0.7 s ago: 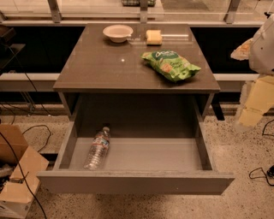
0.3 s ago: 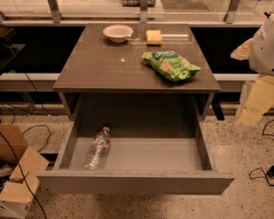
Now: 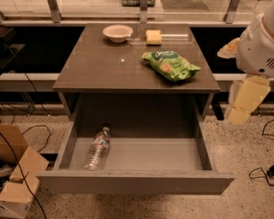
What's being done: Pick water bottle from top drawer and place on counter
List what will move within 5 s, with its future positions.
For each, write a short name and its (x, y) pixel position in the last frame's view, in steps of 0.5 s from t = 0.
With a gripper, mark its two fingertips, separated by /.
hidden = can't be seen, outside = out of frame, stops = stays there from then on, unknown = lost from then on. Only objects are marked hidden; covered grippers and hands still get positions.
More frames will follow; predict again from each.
robot gripper with yellow fingers: (229, 127)/(218, 54) (195, 129)/(180, 58) (166, 129)/(150, 62) (156, 131)/(141, 67) (141, 135)/(125, 75) (126, 140)/(110, 86) (117, 148)/(101, 101) (117, 150)/(101, 104) (116, 152)/(100, 110) (111, 157)/(97, 118) (106, 164)/(93, 126)

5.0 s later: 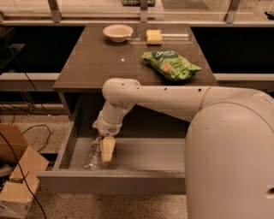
clear plastic water bottle: (98, 149) (90, 152) (88, 153) (94, 153) (109, 153) (121, 132) (132, 111) (127, 83) (124, 64) (121, 53) (117, 55)
robot gripper with yellow fingers: (106, 164)/(93, 126) (99, 162)/(91, 136) (97, 160)/(92, 140) (102, 159)/(99, 141) (117, 160)/(115, 142) (128, 141)/(127, 121) (139, 121)/(139, 101) (133, 92)/(133, 72) (130, 73)/(129, 53) (128, 63)/(127, 44) (123, 64)/(123, 45)

